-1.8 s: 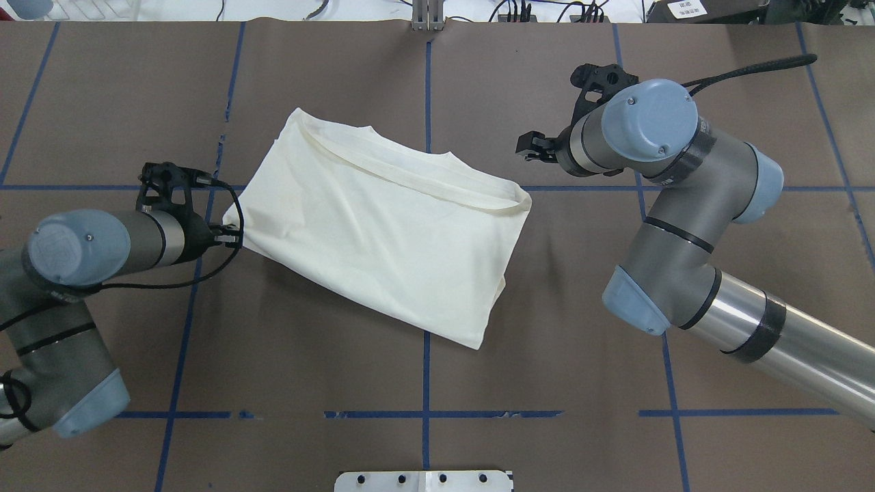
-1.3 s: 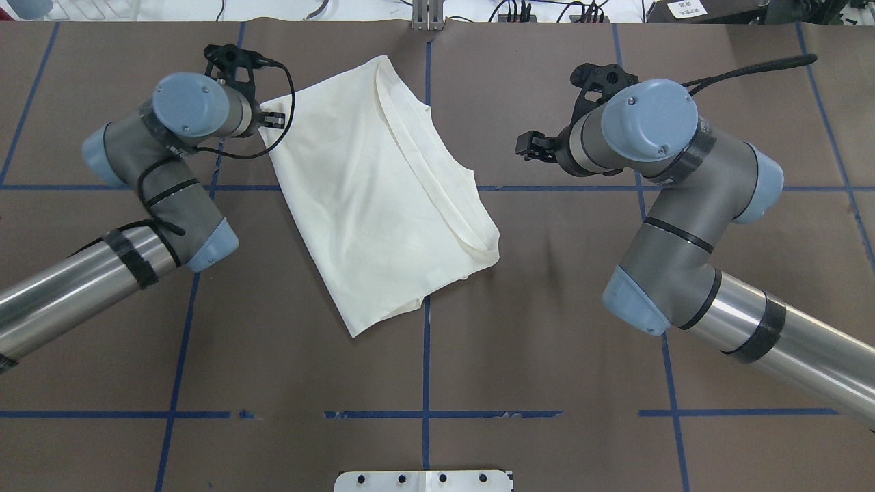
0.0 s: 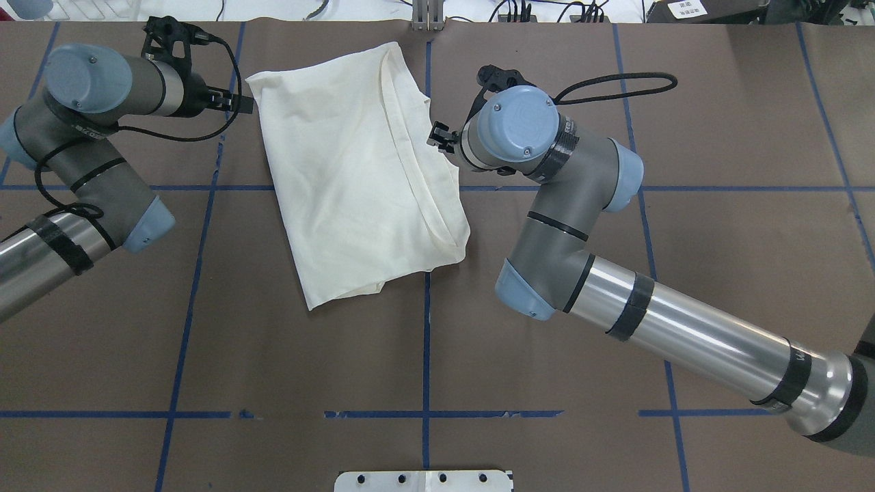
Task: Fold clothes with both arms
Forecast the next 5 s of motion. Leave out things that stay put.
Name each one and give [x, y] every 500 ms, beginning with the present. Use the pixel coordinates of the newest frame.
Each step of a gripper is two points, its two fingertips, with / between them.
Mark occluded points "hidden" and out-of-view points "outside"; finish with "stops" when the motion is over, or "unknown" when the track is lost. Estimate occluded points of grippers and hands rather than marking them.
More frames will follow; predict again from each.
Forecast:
cream sleeveless shirt: [355, 175] [355, 175] [355, 175] [355, 175] [355, 175] [362, 177] [407, 209] [426, 222] stops
robot's left gripper: [206, 95]/[250, 105] [205, 100]/[250, 110] [205, 102]/[249, 112] [205, 103]/[249, 113] [205, 103]/[249, 113] [206, 103]/[250, 113] [207, 101]/[252, 112] [211, 101]/[255, 111] [207, 116]/[250, 126] [201, 121]/[244, 132] [198, 123]/[241, 134]
robot's right gripper: [444, 147]/[484, 164] [432, 166]/[465, 179] [436, 182]/[464, 192] [440, 184]/[464, 192] [452, 189]/[452, 190] [458, 191]/[458, 191] [495, 246]/[495, 246] [513, 269]/[519, 270] [480, 290]/[525, 285] [468, 328]/[514, 313] [481, 324]/[497, 316]

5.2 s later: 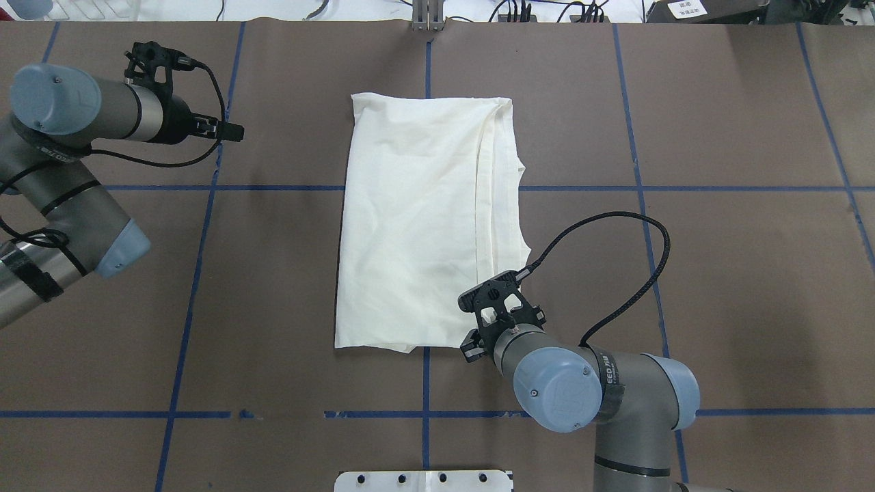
cream sleeveless shirt: [429, 224] [429, 224] [430, 224] [444, 230] stops
robot's left gripper: [198, 124]/[241, 134] [198, 124]/[241, 134] [199, 125]/[242, 134] [199, 125]/[242, 133] [204, 125]/[247, 132] [249, 175]/[292, 170] [315, 284]/[361, 268] [354, 342]/[383, 327] [356, 351]/[386, 334] [361, 353]/[391, 336] [364, 359]/[394, 342]
robot's right gripper: [483, 323]/[495, 316] [489, 315]/[489, 315] [509, 310]/[509, 310] [541, 321]/[543, 321] [509, 309]/[551, 304] [523, 268]/[572, 278] [536, 253]/[581, 274] [539, 249]/[583, 272] [542, 249]/[587, 272] stops

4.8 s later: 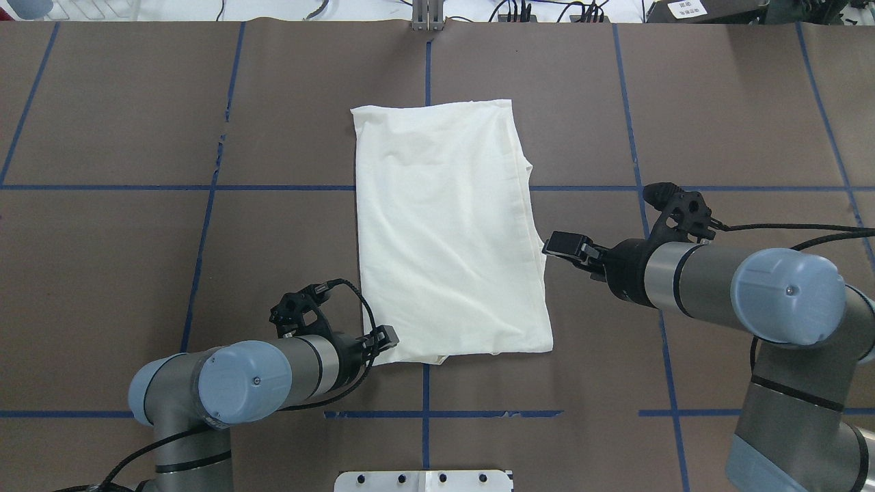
robot's left gripper: [362, 356]/[392, 339] [365, 362]/[396, 345] [373, 363]/[398, 350] [387, 353]/[388, 353] stops
robot's right gripper: [546, 247]/[591, 271] [547, 247]/[591, 271] [548, 246]/[592, 270] [546, 247]/[590, 272] [523, 263]/[558, 292] [502, 310]/[539, 341] [497, 316]/[533, 347] [494, 316]/[529, 347] [492, 316]/[525, 345] [488, 313]/[515, 339] [499, 322]/[500, 324]

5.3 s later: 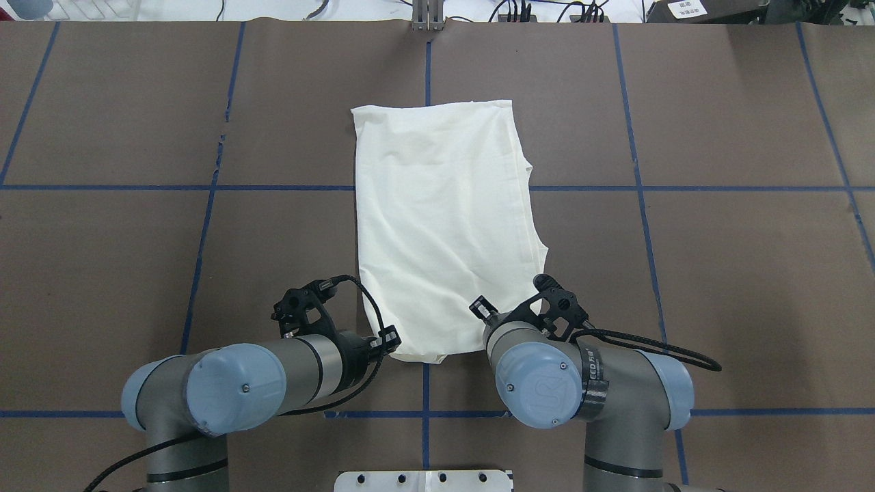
cream sleeveless shirt: [448, 232] [445, 275] [442, 288] [442, 280] [446, 272] [448, 267] stops
robot's left gripper: [390, 345]/[391, 345] [372, 351]/[374, 350] [347, 366]/[348, 365] [351, 305]/[353, 304] [361, 241]/[362, 240] [375, 210]/[377, 210] [374, 210]/[375, 210] [360, 213]/[384, 208] [329, 211]/[380, 208] stops
robot's right gripper: [497, 320]/[498, 321] [497, 347]/[499, 348] [510, 386]/[512, 388] [499, 307]/[500, 309] [495, 248]/[496, 250] [489, 229]/[490, 230] [485, 223]/[486, 225] [480, 215]/[497, 224] [447, 227]/[496, 242] [448, 249]/[498, 254] [502, 198]/[549, 202]

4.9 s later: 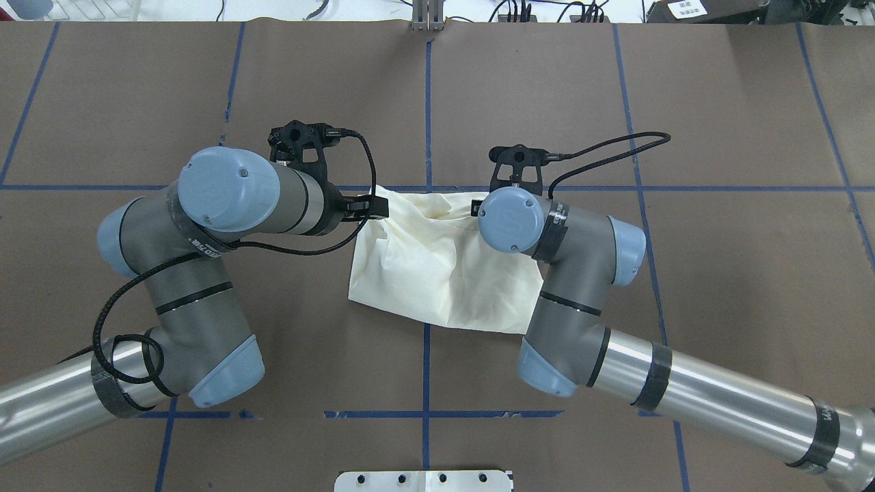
robot's left gripper: [327, 215]/[378, 212] [329, 221]/[378, 219] [354, 248]/[393, 261] [373, 269]/[405, 287] [384, 292]/[411, 313] [391, 329]/[414, 355] [359, 339]/[378, 364] [376, 312]/[400, 307] [394, 314]/[420, 302] [382, 319]/[408, 307] [382, 319]/[408, 308]
robot's right gripper: [491, 208]/[538, 212] [533, 160]/[581, 164] [531, 150]/[581, 155] [531, 148]/[581, 154] [535, 151]/[585, 156] stops

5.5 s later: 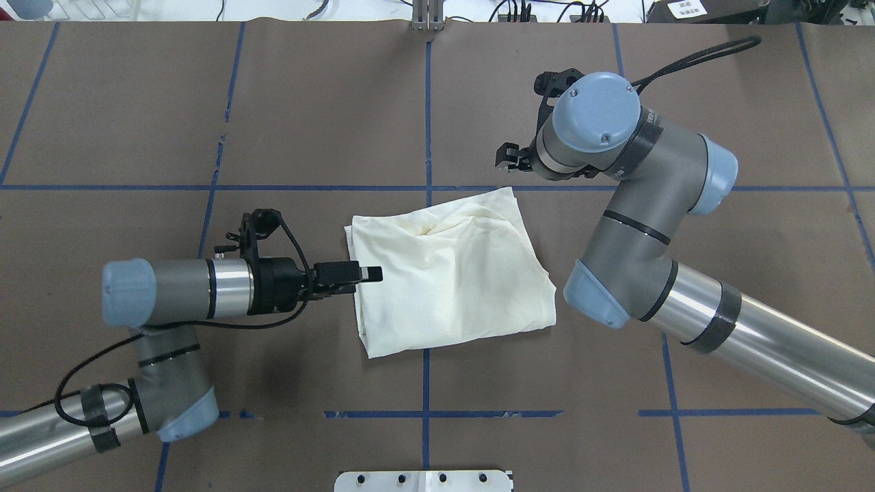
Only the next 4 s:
cream sleeveless shirt: [450, 273] [450, 273] [450, 273] [453, 269] [467, 244] [474, 232] stops
robot's left gripper: [356, 284]/[381, 273] [275, 235]/[298, 232] [263, 232]/[285, 229] [261, 232]/[283, 230] [260, 232]/[282, 229] [260, 231]/[282, 228] [248, 218]/[274, 215] [164, 162]/[196, 170] outside/[43, 158]
robot's right gripper: [511, 170]/[562, 175] [454, 231]/[506, 230] [426, 258]/[477, 253] [411, 254]/[460, 248] [449, 197]/[495, 193] [445, 157]/[493, 157] [471, 126]/[522, 129] [574, 117]/[631, 112] [741, 133]/[798, 119]

